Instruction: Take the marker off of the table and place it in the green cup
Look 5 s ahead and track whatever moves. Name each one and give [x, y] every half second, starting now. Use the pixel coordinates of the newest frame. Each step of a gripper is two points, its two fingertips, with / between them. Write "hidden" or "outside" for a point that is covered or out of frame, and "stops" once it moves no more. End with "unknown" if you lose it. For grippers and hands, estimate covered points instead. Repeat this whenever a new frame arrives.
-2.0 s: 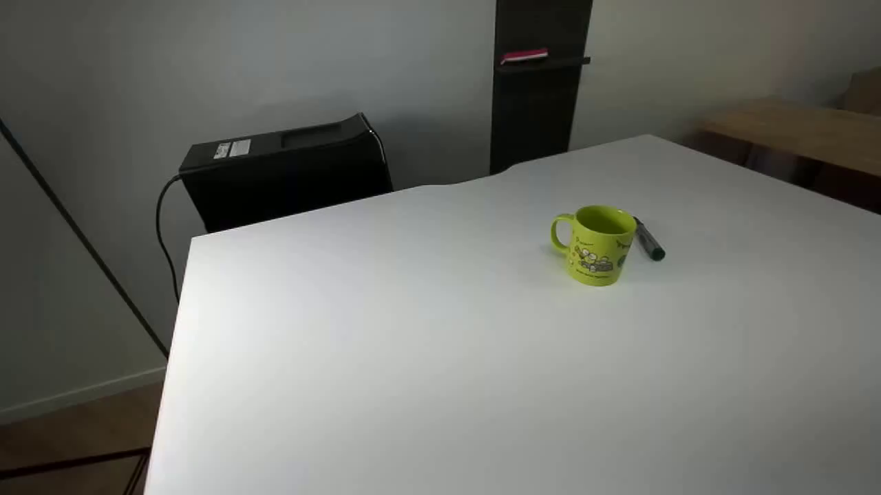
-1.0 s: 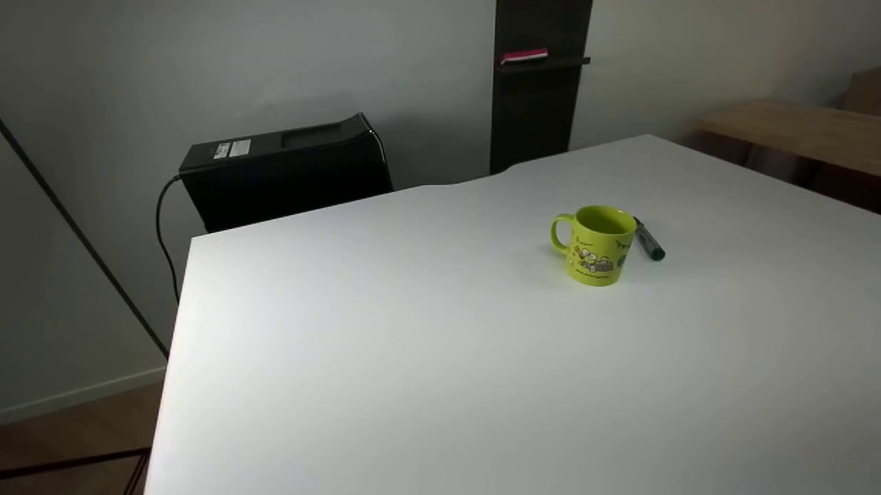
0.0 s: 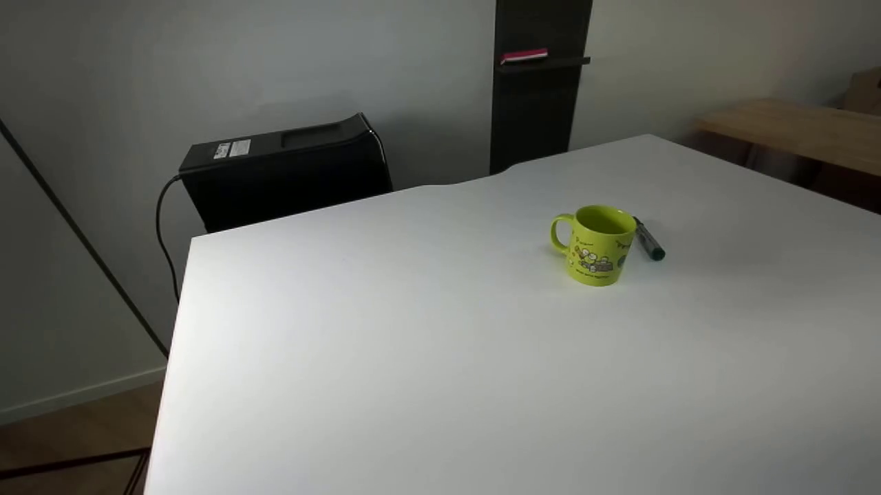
gripper: outside [836, 83]/[782, 95] [770, 90]/[718, 100] [739, 108]/[685, 117] [723, 128]/[669, 137] [719, 142]/[666, 150] [719, 142]/[666, 150] [719, 152]/[666, 161] [718, 180]/[666, 190] [714, 202]/[663, 211] [698, 216]/[649, 223]

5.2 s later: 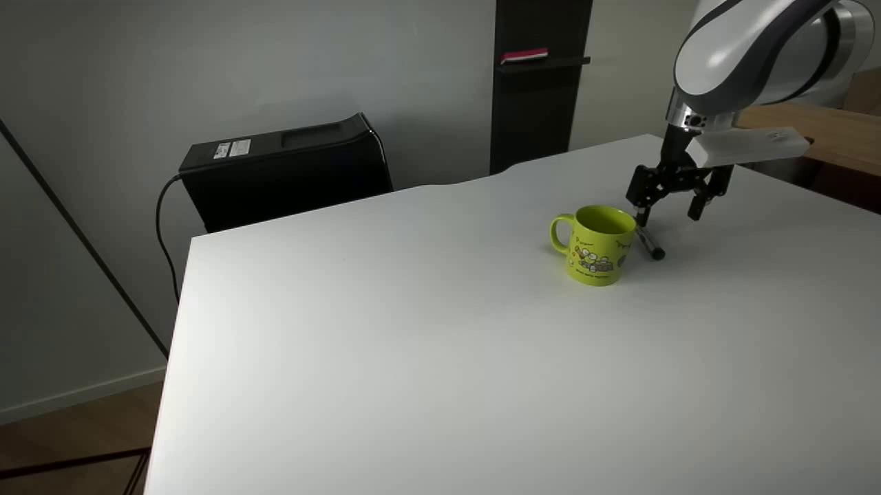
green-capped marker: [647, 238] [647, 238] [647, 238] [657, 233] [666, 228] [659, 202] [640, 164] [629, 155] [624, 165] [619, 175] [616, 189]
gripper: [691, 218]/[643, 224] [680, 223]/[634, 229] [676, 226]/[631, 232] [663, 232]/[642, 235] [667, 228]/[657, 229] [666, 205]/[656, 206] [639, 154]/[629, 156] [624, 126]/[613, 128] [621, 142]/[610, 144] [616, 154]/[605, 158] [608, 175]/[596, 178]

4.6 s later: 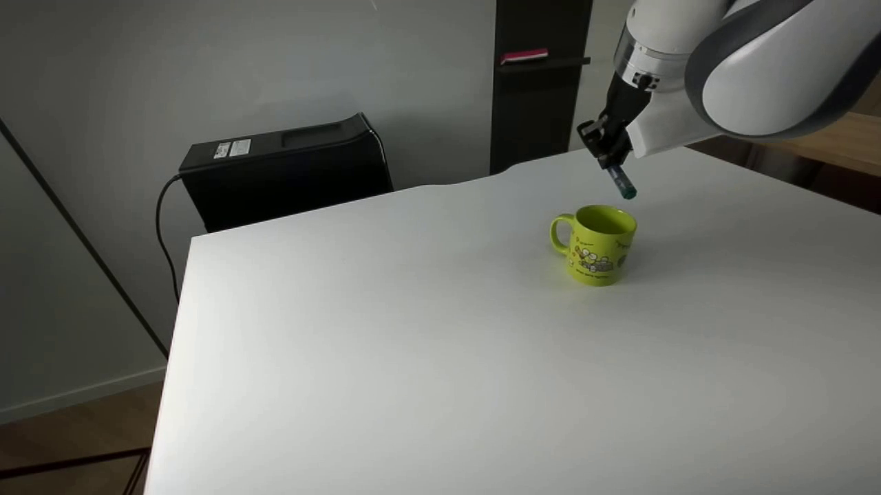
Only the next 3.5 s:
green-capped marker: [618, 177] [615, 192] [613, 205] [616, 206] [614, 214] [613, 223] [608, 230] [607, 231]
gripper: [614, 159]/[602, 163] [607, 177]/[595, 181] [608, 186]/[596, 190] [611, 186]/[599, 189] [612, 193]/[599, 195] [609, 203]/[597, 205] [626, 208]/[594, 213] [643, 188]/[585, 200]

